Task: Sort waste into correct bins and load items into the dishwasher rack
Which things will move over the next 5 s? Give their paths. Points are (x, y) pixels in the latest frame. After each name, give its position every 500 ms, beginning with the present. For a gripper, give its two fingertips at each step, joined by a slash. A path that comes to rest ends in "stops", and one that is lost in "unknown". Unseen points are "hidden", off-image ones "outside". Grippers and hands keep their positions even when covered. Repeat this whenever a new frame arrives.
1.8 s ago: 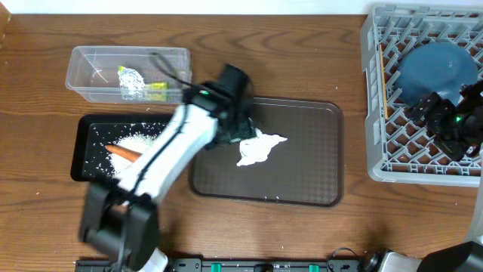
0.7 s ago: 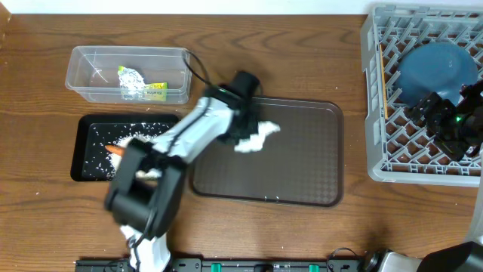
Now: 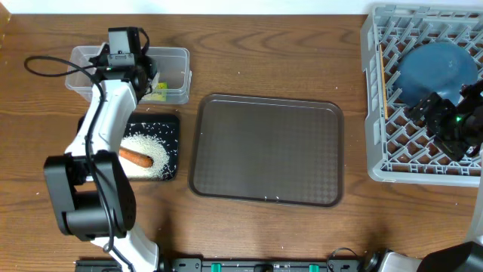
robot's left gripper: (140, 78)/(144, 70) (151, 90)/(161, 68) (131, 179)/(149, 156) (118, 248)/(147, 214) (118, 253)/(147, 222) (139, 207)/(168, 192) (147, 164)/(175, 157) (139, 159)/(171, 152) (127, 159)/(163, 152) stops

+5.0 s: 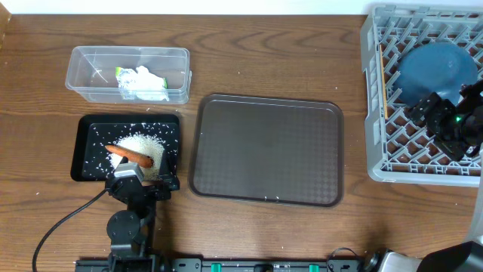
robot's right gripper: (407, 111)/(435, 138) (407, 111)/(435, 138) (413, 108)/(443, 135) (425, 116)/(464, 140) (390, 143)/(441, 149) (366, 151)/(412, 151) (348, 158)/(386, 156) (346, 155)/(383, 153) (351, 155)/(392, 152) (355, 154)/(396, 153) (355, 154)/(396, 153)

